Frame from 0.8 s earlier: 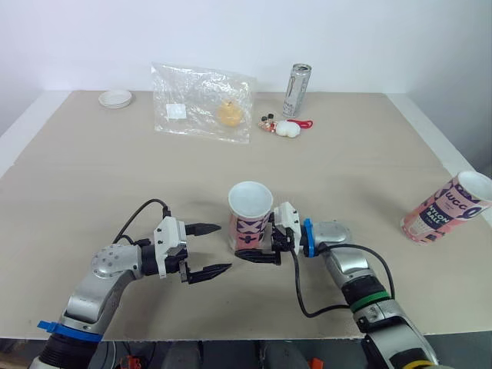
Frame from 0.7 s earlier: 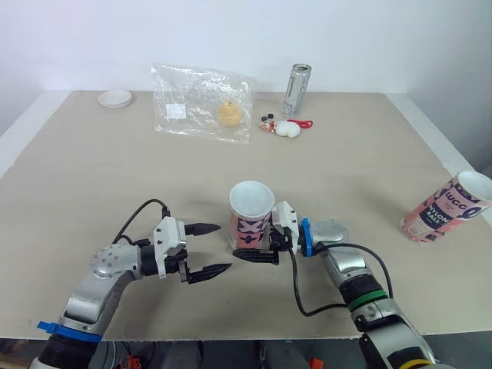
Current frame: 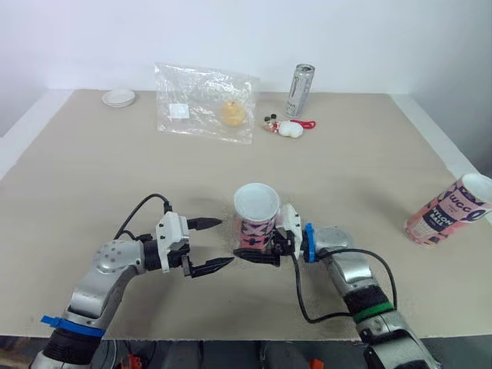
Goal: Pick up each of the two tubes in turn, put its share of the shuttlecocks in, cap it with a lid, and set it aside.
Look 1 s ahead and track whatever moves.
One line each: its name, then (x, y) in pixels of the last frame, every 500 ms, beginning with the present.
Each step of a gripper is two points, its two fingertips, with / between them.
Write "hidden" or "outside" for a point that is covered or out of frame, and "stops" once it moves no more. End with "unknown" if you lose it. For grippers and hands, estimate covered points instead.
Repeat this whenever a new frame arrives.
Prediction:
pink tube with white lid: (256, 218) (367, 188) (385, 188)
left gripper: (223, 221)/(234, 258) (228, 214)/(240, 250) (232, 214)/(244, 248)
right gripper: (233, 251)/(239, 220) (324, 204)/(360, 191) (343, 201)/(379, 192)

